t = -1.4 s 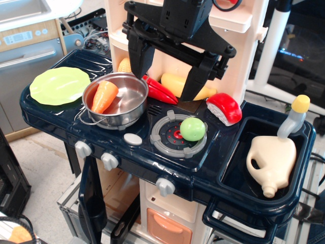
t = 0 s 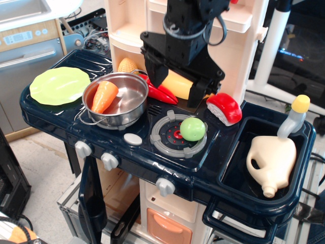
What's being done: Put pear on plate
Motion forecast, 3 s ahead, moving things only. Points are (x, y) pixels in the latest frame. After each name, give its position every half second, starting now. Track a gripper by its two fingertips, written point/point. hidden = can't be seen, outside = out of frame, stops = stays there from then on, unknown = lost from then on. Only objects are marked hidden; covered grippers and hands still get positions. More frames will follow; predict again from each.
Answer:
green toy pear: (192, 129) (192, 129) (192, 130) (186, 127) (140, 93) (74, 56) (41, 60)
black robot gripper: (156, 87)/(192, 107) (175, 108)/(204, 129) (180, 120)/(205, 140) (177, 122)/(198, 141) (132, 89)/(153, 109) (68, 53)/(87, 73) (38, 57)/(52, 75)

